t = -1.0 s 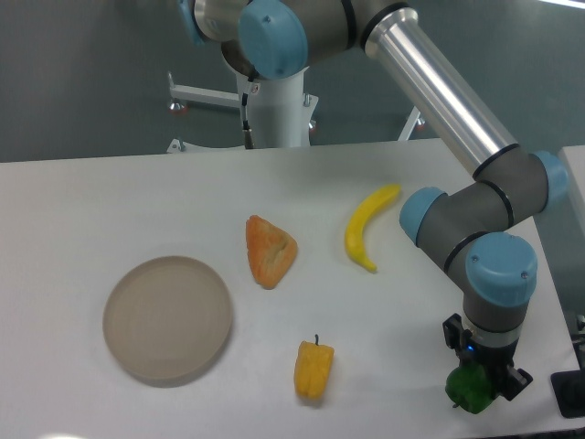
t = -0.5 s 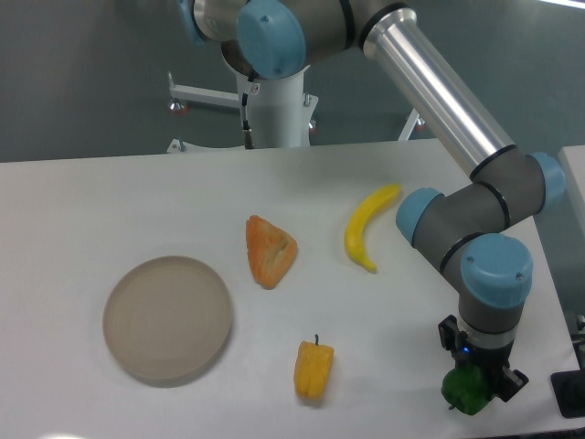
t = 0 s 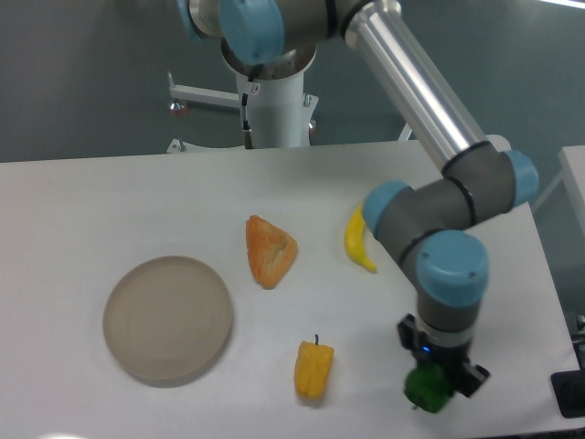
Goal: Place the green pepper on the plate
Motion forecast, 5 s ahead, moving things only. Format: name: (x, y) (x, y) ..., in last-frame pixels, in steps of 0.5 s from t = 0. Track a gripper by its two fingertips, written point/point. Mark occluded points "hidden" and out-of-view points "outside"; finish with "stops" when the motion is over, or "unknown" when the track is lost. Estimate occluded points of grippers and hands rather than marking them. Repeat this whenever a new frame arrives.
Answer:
green pepper: (429, 388) (330, 341) (239, 322) (183, 313) (172, 316) (166, 316) (166, 314) (167, 313) stops
gripper: (452, 390)/(438, 379) (351, 331)/(336, 322) (237, 311)/(222, 305) (189, 301)/(174, 296) (181, 311)/(167, 306) (180, 311)/(167, 305) (180, 312)/(168, 305) (180, 311)/(169, 303) (188, 313)/(161, 296) (192, 313)/(152, 288) (201, 309)/(160, 284)

